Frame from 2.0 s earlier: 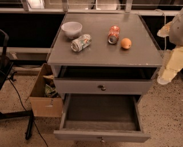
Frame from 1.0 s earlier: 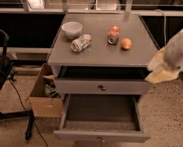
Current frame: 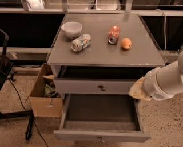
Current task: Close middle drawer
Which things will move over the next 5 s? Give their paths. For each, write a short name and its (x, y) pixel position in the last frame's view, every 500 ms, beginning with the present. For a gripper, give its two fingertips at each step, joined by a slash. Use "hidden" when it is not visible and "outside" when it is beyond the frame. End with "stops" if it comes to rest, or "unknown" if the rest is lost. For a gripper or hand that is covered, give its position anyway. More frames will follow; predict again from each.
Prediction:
robot gripper: (131, 91)/(130, 94) (136, 104)/(135, 107) (140, 122)/(139, 125) (136, 131)/(135, 134) (135, 134)/(134, 137) (133, 139)/(132, 142) (131, 144)/(130, 146) (130, 144)/(129, 146) (128, 143)/(127, 146) (125, 142)/(123, 145) (122, 141)/(120, 144)

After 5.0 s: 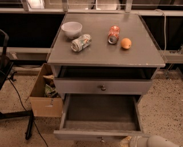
gray wooden drawer with metal knob: (102, 117) (102, 114) (102, 111) (102, 107) (102, 100) (102, 100) (102, 99) (101, 99) (101, 97) stops
robot gripper: (122, 141)/(120, 144) (118, 136)/(116, 140) (114, 132)/(112, 135) (110, 127)/(108, 130) (107, 121)/(106, 125) (107, 121)/(106, 124) (107, 119)/(105, 122) (106, 114)/(105, 117) (105, 110)/(104, 112) (104, 107)/(103, 110) (104, 108)/(103, 110)

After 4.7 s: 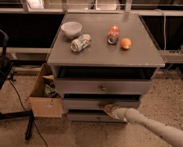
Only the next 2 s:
robot gripper: (104, 107)/(103, 109) (104, 108)/(103, 111) (106, 110)/(105, 113) (108, 112)/(107, 115) (110, 114)/(109, 117)

